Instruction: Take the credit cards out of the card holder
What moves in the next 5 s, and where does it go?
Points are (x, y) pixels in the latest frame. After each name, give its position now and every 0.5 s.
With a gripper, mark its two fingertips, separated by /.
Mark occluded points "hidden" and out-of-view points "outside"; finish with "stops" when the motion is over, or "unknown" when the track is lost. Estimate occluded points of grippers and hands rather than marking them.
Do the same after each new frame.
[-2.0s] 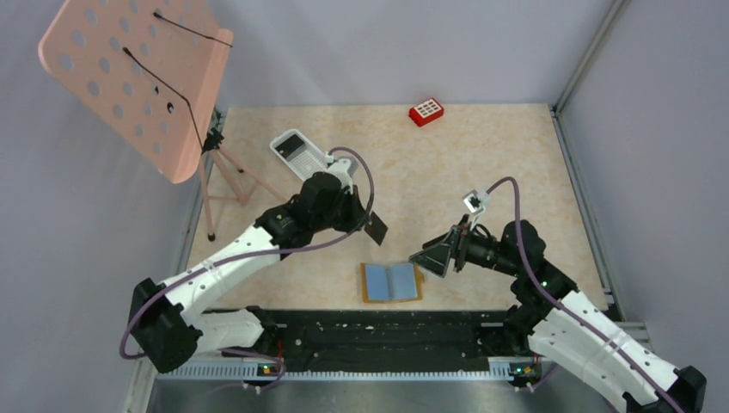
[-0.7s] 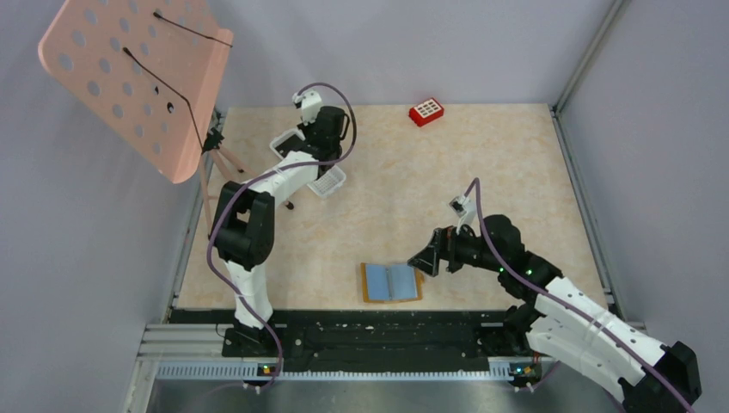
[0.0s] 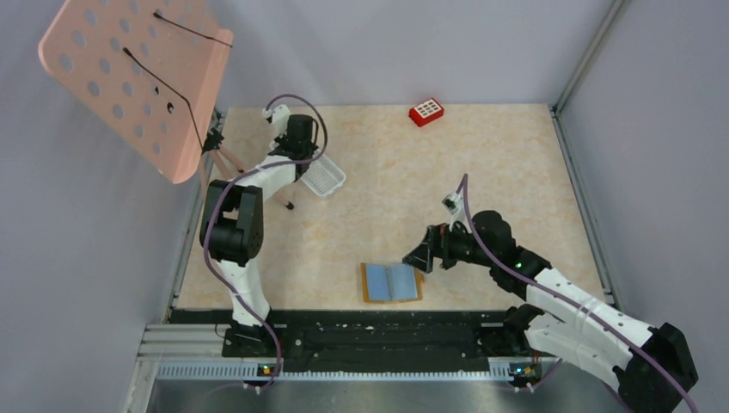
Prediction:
robot's left gripper: (300, 146)/(300, 146) (294, 142)/(294, 142) (291, 138)/(291, 138) (290, 136)/(290, 136) (288, 135)/(288, 135) (285, 134)/(285, 134) (283, 130)/(283, 130) (281, 132)/(281, 132) (280, 135)/(280, 135) (279, 138)/(279, 137) (277, 141)/(279, 139)

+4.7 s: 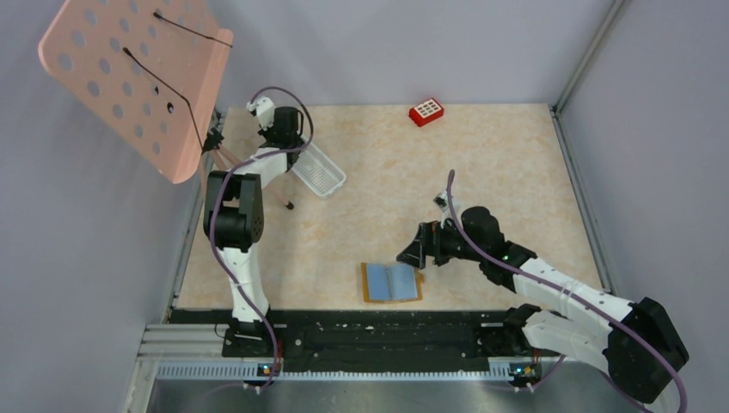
robot's left gripper: (278, 139)/(279, 138) (276, 142)/(279, 140) (276, 142)/(278, 140) (294, 152)/(296, 151) (302, 154)/(303, 154) (299, 153)/(300, 152) (306, 165)/(307, 165) (331, 192)/(341, 189) (339, 255)/(352, 253) (357, 269)/(370, 268) (363, 274)/(377, 273)
robot's right gripper: (397, 256)/(417, 250) (397, 256)/(417, 249) (397, 256)/(417, 249) (397, 256)/(417, 249) (398, 252)/(418, 245) (398, 252)/(417, 245) (400, 253)/(420, 246) (404, 250)/(424, 247) (395, 269)/(407, 269) (393, 274)/(411, 273) (397, 268)/(416, 268)

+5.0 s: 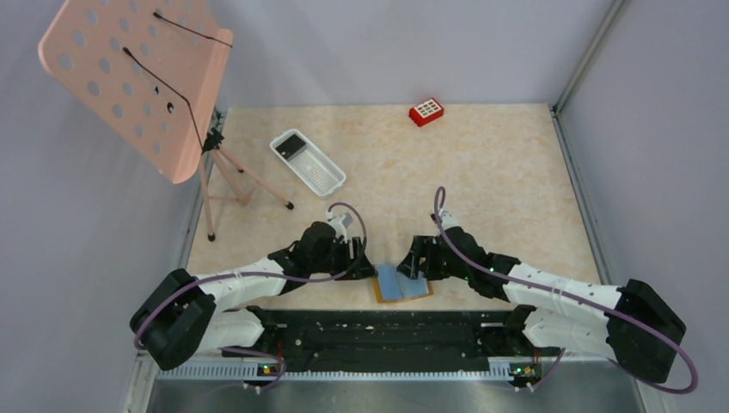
robot's left gripper: (363, 274)/(377, 273) (369, 277)/(375, 277) (368, 272)/(378, 271) (374, 278)/(389, 277) (392, 277)/(394, 277) (388, 271)/(388, 271) (386, 273)/(386, 273) (385, 274)/(385, 274) (385, 274)/(385, 274) (378, 273)/(385, 272) (370, 266)/(384, 264)
robot's right gripper: (398, 268)/(417, 267) (402, 274)/(420, 274) (406, 274)/(426, 273) (408, 274)/(428, 273) (408, 274)/(428, 273) (396, 276)/(416, 273) (403, 273)/(425, 271) (400, 275)/(421, 272) (389, 271)/(407, 268) (388, 275)/(396, 274) (388, 279)/(392, 278)

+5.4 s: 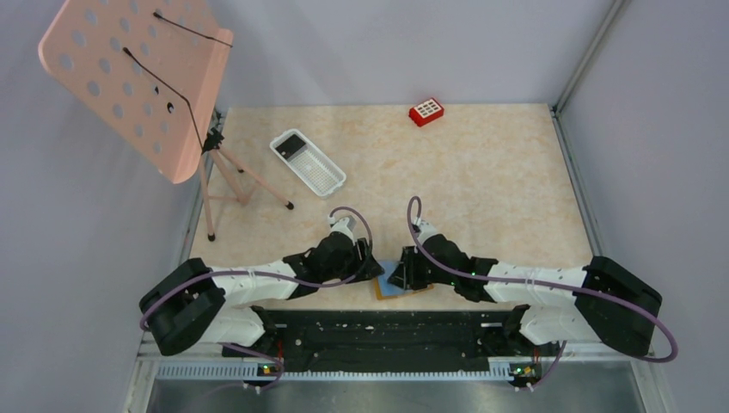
robot's right gripper: (388, 280)/(392, 279) (399, 273)/(410, 271) (410, 272)/(422, 271) (407, 273)/(419, 272) (396, 275)/(406, 274) (391, 281)/(398, 281) (387, 289)/(396, 288) (398, 273)/(409, 272) (411, 273)/(425, 272) (412, 273)/(426, 271) (403, 276)/(415, 274)

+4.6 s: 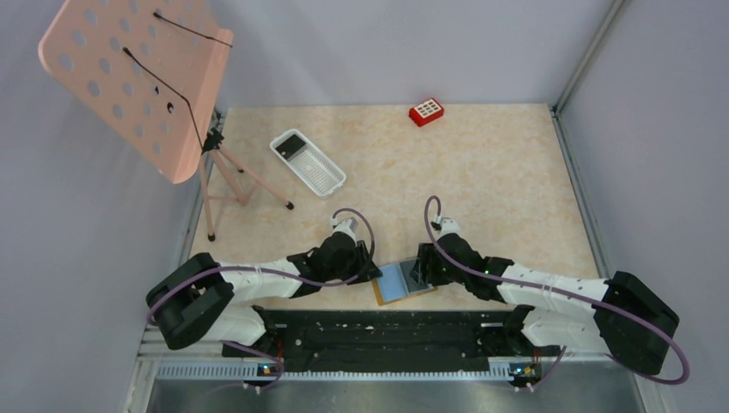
black credit card: (416, 275) (416, 276) (416, 276) (415, 276) (409, 277) (400, 280) stops
robot's right gripper: (411, 273)/(425, 272) (402, 276)/(414, 274) (412, 275)/(426, 274) (411, 275)/(423, 273) (402, 273)/(412, 272) (393, 275)/(400, 274) (397, 276)/(403, 275) (398, 279)/(405, 279) (397, 279)/(405, 278) (403, 283)/(403, 283) (409, 278)/(409, 278)

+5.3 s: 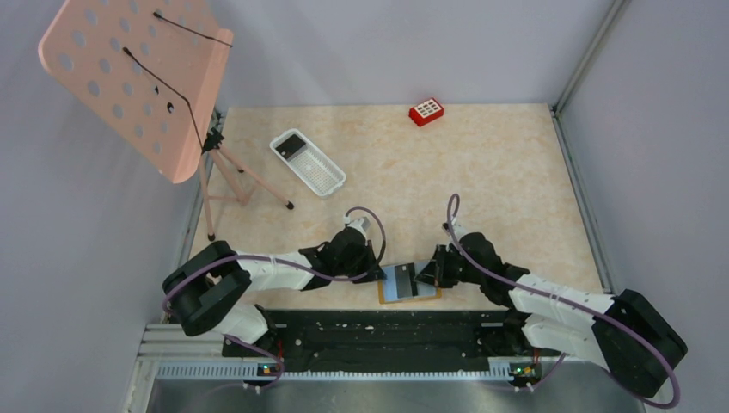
black credit card: (406, 281) (418, 274) (414, 271) (409, 274) (406, 284) (405, 284) (404, 284) (404, 284) (401, 278) (377, 232) (351, 185)
robot's left gripper: (385, 276)/(385, 276) (386, 275)/(386, 275) (389, 260)/(398, 260) (382, 260)/(392, 263) (390, 274)/(397, 277) (396, 273)/(400, 275) (400, 276)/(401, 277) (399, 271)/(399, 271) (396, 269)/(396, 269) (376, 223)/(376, 223) (328, 171)/(328, 171)
robot's right gripper: (415, 278)/(415, 278) (426, 271)/(426, 271) (431, 256)/(431, 256) (416, 274)/(416, 274) (414, 276)/(414, 276) (414, 278)/(414, 278) (414, 279)/(414, 279) (414, 279)/(414, 279) (414, 277)/(414, 277) (418, 251)/(434, 242) (420, 251)/(437, 243)

